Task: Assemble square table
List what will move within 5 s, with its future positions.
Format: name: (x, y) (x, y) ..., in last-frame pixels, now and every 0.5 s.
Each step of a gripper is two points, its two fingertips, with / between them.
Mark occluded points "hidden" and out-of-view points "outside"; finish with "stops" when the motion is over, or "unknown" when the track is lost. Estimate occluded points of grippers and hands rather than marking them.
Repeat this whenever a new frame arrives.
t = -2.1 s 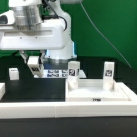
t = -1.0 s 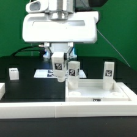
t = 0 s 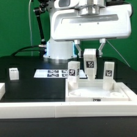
white table leg: (90, 64) (92, 66) (107, 74) (109, 76) (116, 77) (120, 77) (121, 79) (121, 80) (121, 80) (122, 80) (124, 80)
gripper: (85, 57)/(96, 57) (84, 58)/(95, 58) (102, 64)/(114, 64) (104, 67)/(115, 66) (109, 68)/(120, 68) (116, 68)/(127, 68) (117, 72)/(128, 72) (117, 72)/(128, 73) (110, 72)/(134, 73) (108, 68)/(133, 69) (108, 69)/(132, 69)

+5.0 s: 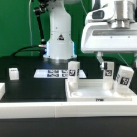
white table leg: (124, 80) (124, 80) (124, 80) (121, 81) (119, 81) (120, 81) (121, 82) stops
gripper: (108, 69)/(132, 69) (106, 72)/(131, 71) (108, 71)/(133, 71) (115, 71)/(126, 71) (114, 71)/(126, 72) (116, 71)/(126, 72) (119, 71)/(125, 72) (120, 71)/(125, 72) (115, 72)/(133, 73) (112, 72)/(135, 74) (109, 73)/(135, 74)

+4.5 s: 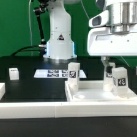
gripper: (112, 72)/(135, 74) (109, 73)/(135, 74) (107, 73)/(133, 74) (104, 70)/(130, 72) (104, 68)/(131, 70) (115, 70)/outside (112, 71)/outside (110, 73)/(136, 73) (116, 74)/(128, 74) (116, 74)/(128, 74) (116, 74)/(127, 75)

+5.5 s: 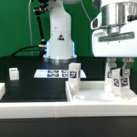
gripper: (116, 74)/(124, 75) (119, 74)/(123, 75) (123, 74)/(123, 75) (124, 74)/(123, 76) (122, 73)/(128, 76) (117, 74)/(132, 76) (114, 74)/(136, 75) (111, 74)/outside (116, 74)/(132, 75) (118, 74)/(129, 75) (118, 74)/(126, 75)

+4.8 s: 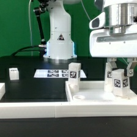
gripper: (118, 74)/(127, 75) (121, 74)/(126, 75) (125, 74)/(126, 75) (126, 74)/(125, 76) (127, 74)/(125, 76) (123, 74)/(129, 77) (117, 75)/(135, 77) (114, 74)/outside (110, 75)/(136, 76) (116, 76)/(129, 76) (116, 75)/(127, 76)

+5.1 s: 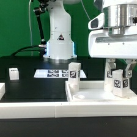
gripper: (116, 75)/(126, 76) (119, 75)/(124, 76) (124, 75)/(124, 76) (124, 75)/(123, 77) (123, 74)/(129, 77) (118, 74)/(134, 77) (113, 73)/outside (110, 74)/(132, 75) (115, 74)/(127, 75) (116, 74)/(126, 75) (118, 74)/(122, 76)

